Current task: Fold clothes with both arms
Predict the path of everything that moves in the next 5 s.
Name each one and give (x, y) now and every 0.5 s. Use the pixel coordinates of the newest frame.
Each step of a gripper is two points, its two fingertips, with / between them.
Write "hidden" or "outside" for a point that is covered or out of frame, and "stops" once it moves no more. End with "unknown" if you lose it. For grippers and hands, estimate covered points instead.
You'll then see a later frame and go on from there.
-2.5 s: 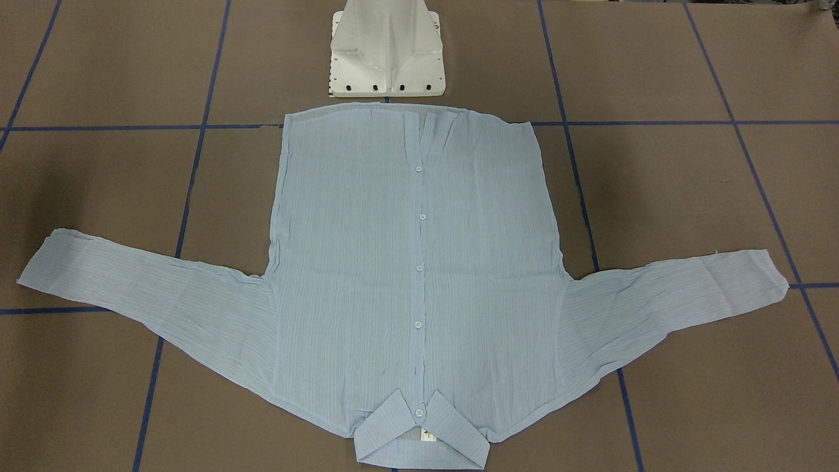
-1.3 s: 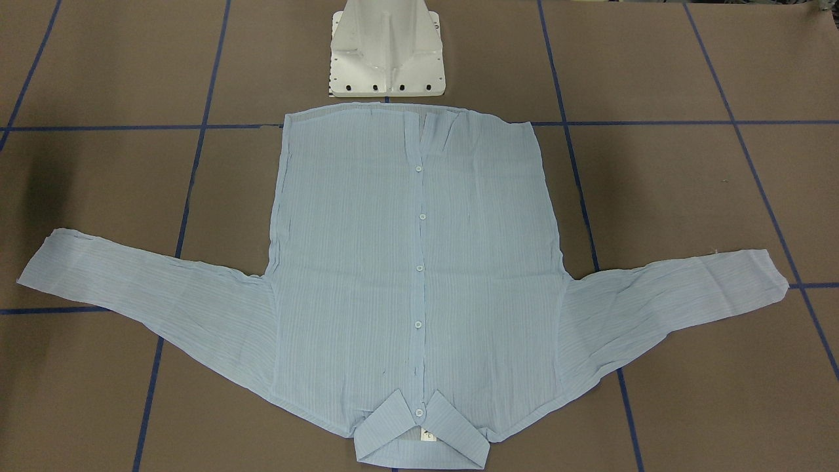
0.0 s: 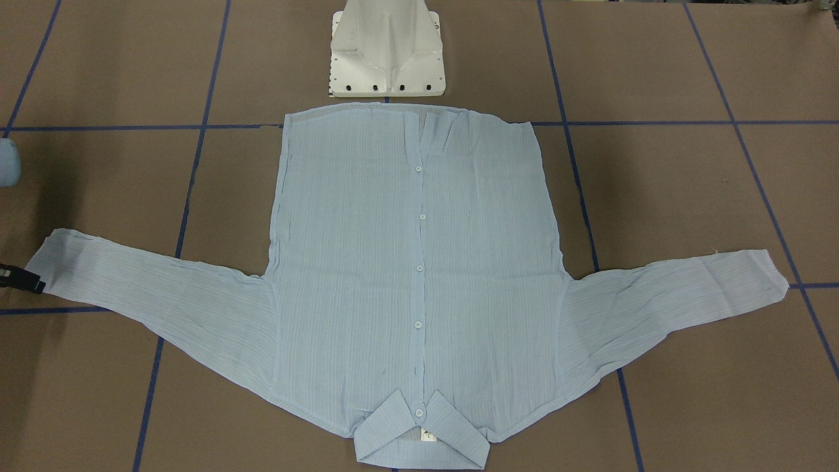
light blue button-up shirt: (413, 285) (413, 285) (414, 285) (415, 285) (426, 285) (437, 285) (444, 285) stops
robot's left gripper: outside outside outside outside outside outside outside outside outside outside outside/(817, 233)
robot's right gripper: (43, 289)/(4, 282) (34, 286)/(15, 282) (29, 284)/(29, 284) (60, 291)/(60, 291) (189, 302)/(189, 302) (311, 330)/(311, 330) (424, 329)/(424, 329) (472, 318)/(472, 318) (486, 308)/(484, 307) (521, 309)/(489, 296) (533, 311)/(487, 291)

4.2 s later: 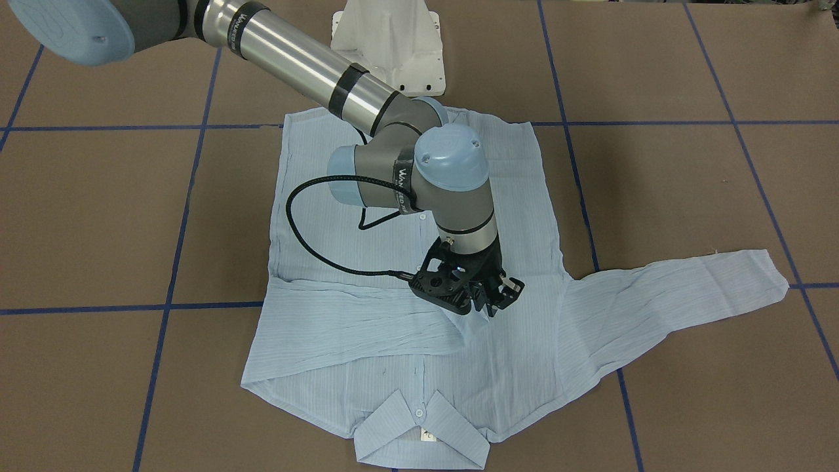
light blue button-up shirt: (448, 285) (448, 285) (448, 285) (448, 285) (448, 285) (448, 285) (448, 285) (448, 285) (437, 284) (426, 283) (419, 283)
robot's left gripper: outside outside outside/(793, 243) (805, 272)/(763, 264) (798, 281)/(760, 275) (782, 281)/(748, 275) (770, 280)/(754, 278) (759, 282)/(758, 282) (727, 290)/(726, 290) (583, 281)/(582, 281) (407, 277)/(406, 277)
robot's right gripper: (490, 311)/(486, 309) (533, 306)/(490, 288) (518, 322)/(472, 301) (480, 329)/(436, 308) (471, 327)/(428, 307) (473, 321)/(430, 302) (475, 314)/(433, 296) (472, 313)/(430, 295) (423, 319)/(383, 301) (295, 339)/(256, 323) (210, 343)/(170, 330)

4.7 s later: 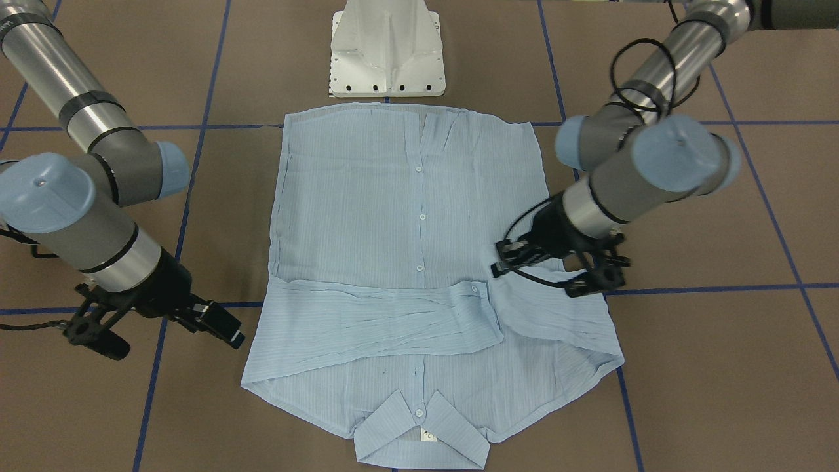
robot's left gripper: (495, 274)/(494, 274) (361, 279)/(360, 279) (329, 265)/(309, 267) (357, 243)/(308, 244) (424, 248)/(382, 245) (437, 253)/(396, 251) (440, 255)/(398, 253) (441, 257)/(400, 255) (442, 258)/(402, 257) (449, 255)/(408, 254) (500, 208)/(465, 208)
robot's right gripper: (242, 343)/(202, 328) (199, 342)/(159, 329) (198, 333)/(158, 321) (261, 280)/(223, 271) (310, 181)/(274, 168) (318, 149)/(286, 135) (311, 141)/(282, 126) (307, 135)/(279, 121) (303, 130)/(281, 119) (294, 125)/(290, 122) (293, 119)/(293, 119)

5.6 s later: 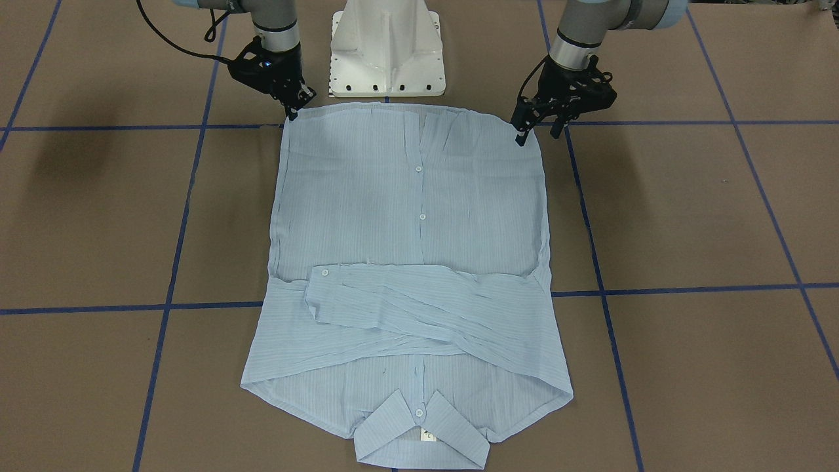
light blue button-up shirt: (410, 281) (410, 281) (410, 281) (410, 281) (405, 273) (400, 265) (396, 262) (397, 287) (397, 312) (398, 316) (398, 319)
robot's left gripper: (551, 139)/(518, 146) (545, 125)/(518, 133) (538, 127)/(518, 133) (523, 130)/(523, 130) (509, 108)/(509, 108) (498, 78)/(497, 78) (503, 106)/(503, 106) (530, 171)/(530, 171) (548, 224)/(548, 224) (556, 285)/(556, 285) (550, 328)/(550, 328)
robot's right gripper: (293, 119)/(292, 119) (292, 119)/(292, 119) (292, 119)/(292, 119) (288, 120)/(288, 120) (273, 104)/(273, 104) (262, 94)/(262, 94) (253, 125)/(253, 125) (250, 180)/(250, 180) (232, 251)/(232, 251) (233, 326)/(233, 326) (239, 361)/(238, 360)

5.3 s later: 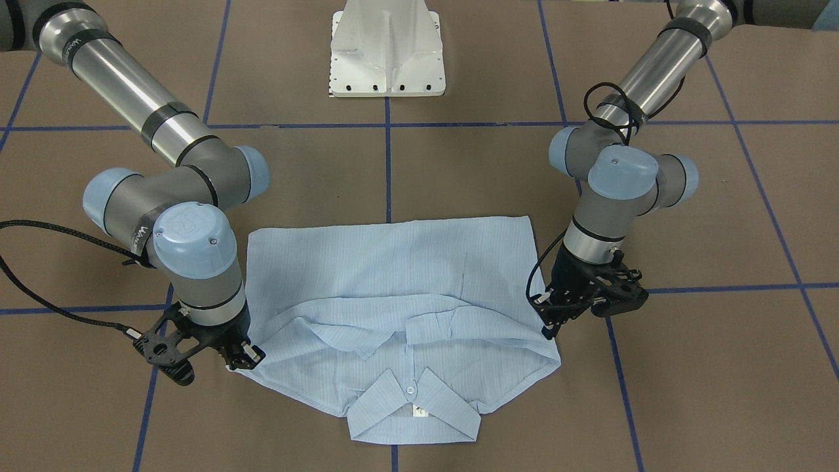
robot's left gripper: (548, 337)/(548, 337) (554, 343)/(553, 343) (561, 348)/(561, 348) (568, 349)/(555, 352) (579, 348)/(551, 353) (579, 347)/(551, 352) (577, 346)/(548, 350) (580, 346)/(552, 350) stops
robot's right gripper: (236, 364)/(236, 364) (237, 365)/(237, 365) (237, 365)/(237, 365) (244, 369)/(234, 362) (259, 346)/(223, 321) (272, 274)/(242, 251) (273, 243)/(247, 219) (270, 236)/(254, 221) (263, 229)/(263, 229) (260, 229)/(260, 228) (263, 240)/(247, 223)

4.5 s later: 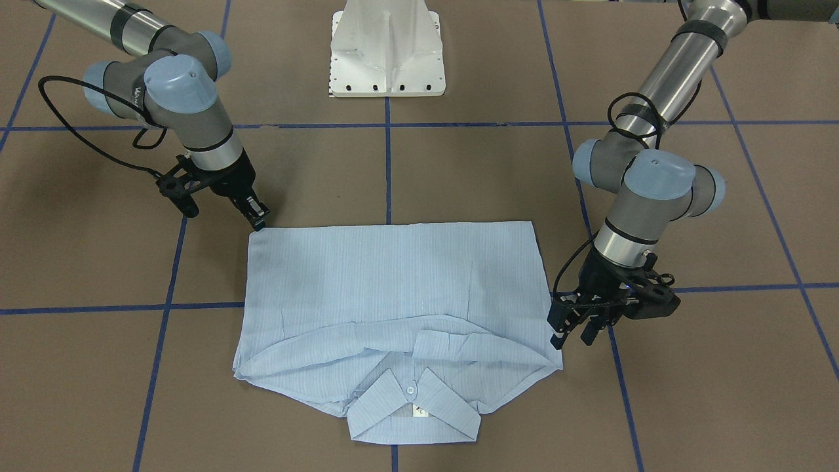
light blue button-up shirt: (400, 323) (400, 323) (400, 322) (397, 319) (395, 316) (366, 269) (332, 213) (319, 190) stops
robot's left gripper: (584, 344)/(556, 347) (583, 343)/(555, 347) (582, 343)/(554, 346) (582, 342)/(554, 346) (582, 342)/(554, 346) (577, 336)/(548, 338) (543, 291)/(518, 292) (519, 225)/(495, 226) (489, 180)/(465, 184) (463, 168)/(439, 173) (461, 174)/(437, 180)
robot's right gripper: (261, 228)/(260, 228) (263, 239)/(248, 224) (263, 243)/(246, 225) (259, 238)/(255, 234) (256, 222)/(256, 221) (241, 137)/(241, 136) (263, 65)/(262, 65) (272, 62)/(254, 52) (246, 145)/(216, 125) (224, 206)/(188, 190) (226, 222)/(189, 206)

